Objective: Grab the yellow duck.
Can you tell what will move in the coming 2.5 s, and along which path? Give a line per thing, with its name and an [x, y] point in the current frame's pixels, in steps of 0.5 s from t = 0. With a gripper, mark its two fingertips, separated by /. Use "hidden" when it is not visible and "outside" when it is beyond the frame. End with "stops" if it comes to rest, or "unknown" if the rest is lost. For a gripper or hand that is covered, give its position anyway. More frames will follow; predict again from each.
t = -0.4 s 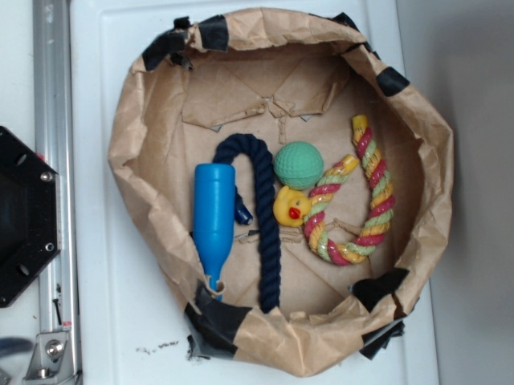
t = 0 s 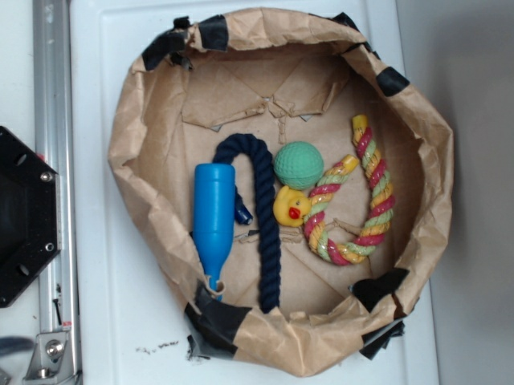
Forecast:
black robot gripper: outside outside [271, 196]/[323, 186] [268, 207]/[319, 208] [271, 206]/[320, 208] [277, 198]/[322, 196]

